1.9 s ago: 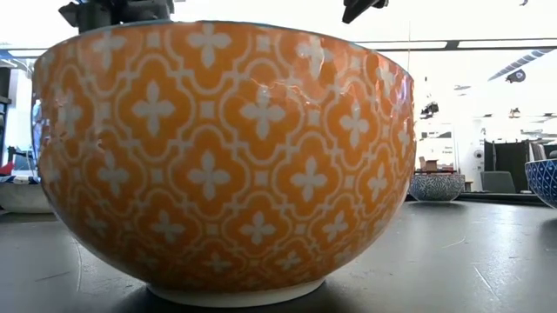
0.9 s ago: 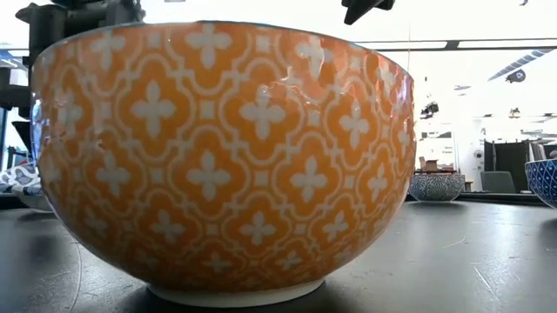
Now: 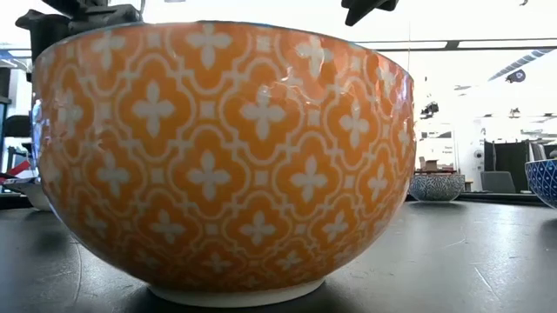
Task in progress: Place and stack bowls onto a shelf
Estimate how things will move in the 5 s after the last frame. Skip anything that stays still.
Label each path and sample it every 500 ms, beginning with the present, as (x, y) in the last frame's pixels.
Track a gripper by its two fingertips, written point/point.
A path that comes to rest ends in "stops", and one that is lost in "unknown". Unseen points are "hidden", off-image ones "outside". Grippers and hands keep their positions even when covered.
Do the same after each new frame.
left gripper: (54, 177)/(65, 177) (54, 169)/(65, 169) (102, 157)/(112, 157) (128, 155)/(137, 155) (134, 156)/(143, 156) (135, 156)/(144, 156) (131, 156)/(146, 156) (131, 153)/(151, 153) (131, 142)/(156, 142) (131, 108)/(160, 108) (151, 93)/(182, 93)
right gripper: (346, 23)/(352, 26) (346, 23)/(352, 26) (344, 24)/(350, 27) (343, 24)/(349, 27) (344, 26)/(350, 29) (350, 37)/(355, 40) (352, 43)/(358, 45) (352, 43)/(359, 45) (355, 45)/(361, 47) (359, 49)/(365, 50) (366, 54)/(372, 55)

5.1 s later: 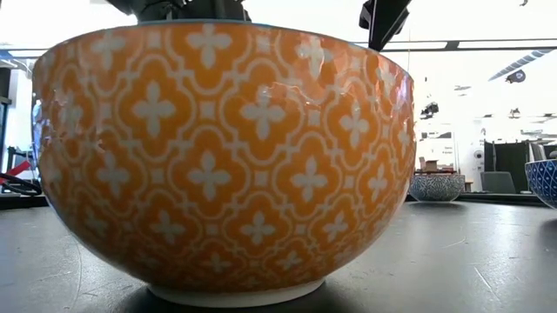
left gripper: (157, 91)/(187, 91) (160, 88)/(193, 88) (158, 100)/(194, 100) (114, 118)/(155, 118) (57, 126)/(100, 126) outside outside outside outside (87, 142)/(97, 142) (133, 139)/(142, 139)

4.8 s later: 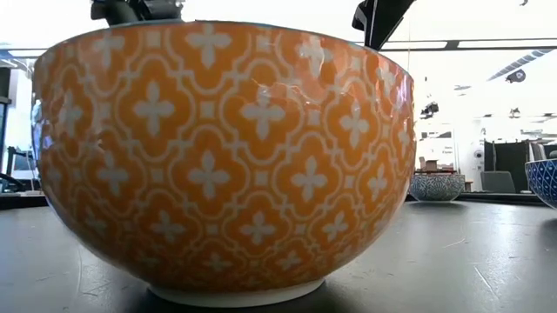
left gripper: (126, 139)/(135, 139) (144, 139)/(152, 139) (148, 139)/(157, 139) (148, 142)/(157, 142) (148, 143)/(158, 143) (148, 143)/(162, 143) (151, 138)/(170, 138) (165, 124)/(186, 124) (184, 111)/(205, 111) (199, 102)/(221, 102) (210, 96)/(232, 96)
right gripper: (365, 56)/(371, 57) (366, 57)/(372, 58) (370, 59)/(377, 61) (370, 59)/(377, 61) (370, 59)/(377, 61) (370, 59)/(377, 61) (370, 60)/(377, 61) (406, 82)/(414, 83) (428, 115)/(438, 114) (427, 145)/(437, 143) (426, 167)/(436, 164)

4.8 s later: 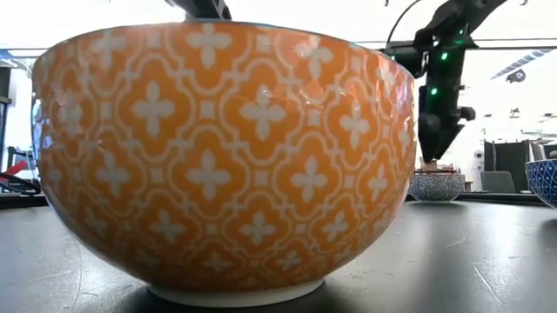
grey patterned bowl: (435, 187) (439, 187) (444, 187) (448, 187) (428, 147) (408, 106) (388, 66) (376, 17) (364, 3) (331, 1) (321, 1)
left gripper: (209, 96)/(231, 96) (212, 96)/(234, 96) (215, 96)/(236, 96) (218, 96)/(239, 96) (235, 86)/(257, 86) (252, 75)/(274, 75) (270, 65)/(292, 65) (292, 35)/(309, 17) (295, 19)/(309, 3) outside outside
right gripper: (426, 163)/(436, 160) (427, 174)/(436, 170) (429, 185)/(437, 180) (430, 196)/(437, 190) (421, 147)/(429, 143) (411, 99)/(421, 95) (402, 50)/(413, 48) (399, 19)/(407, 16) outside outside outside

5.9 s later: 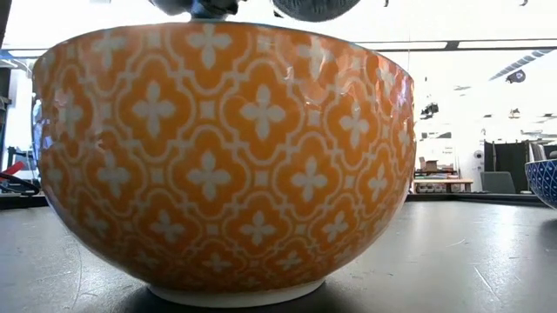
grey patterned bowl: (314, 0) (312, 19) hidden hidden hidden hidden hidden hidden hidden hidden hidden
left gripper: outside (270, 30)/(278, 22) (218, 113)/(226, 113) (212, 122)/(221, 122) (207, 131)/(215, 131) (205, 135)/(213, 135) (207, 135)/(220, 135) (209, 132)/(228, 132) (206, 120)/(229, 120) (209, 106)/(234, 106) (218, 93)/(243, 93)
right gripper: outside outside (364, 12)/(367, 0) (363, 15)/(369, 1) (363, 19)/(370, 1) (363, 20)/(371, 2) (371, 28)/(379, 4) (380, 36)/(387, 9) (416, 62)/(408, 38) (465, 92)/(456, 75) (511, 115)/(515, 106)

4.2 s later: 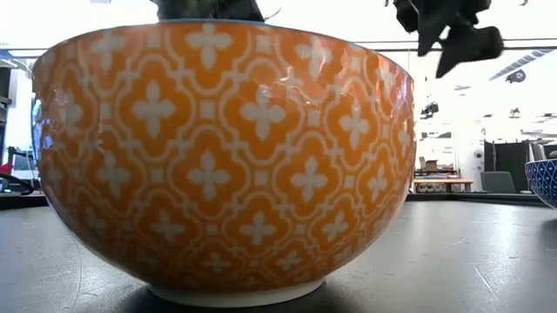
blue patterned bowl: (554, 183) (554, 183) (554, 183) (553, 182) (550, 177) (547, 171) (430, 45) hidden hidden hidden hidden
left gripper: (205, 113)/(228, 113) (213, 101)/(237, 101) (221, 89)/(247, 89) (224, 86)/(250, 86) (233, 80)/(259, 80) (242, 75)/(268, 75) (248, 54)/(274, 52) outside outside outside outside
right gripper: (438, 77)/(420, 56) (484, 101)/(479, 87) (530, 125)/(539, 119) (555, 147)/(555, 142) (555, 144)/(555, 139) (555, 141)/(555, 135) (479, 39)/(489, 35) outside outside outside outside

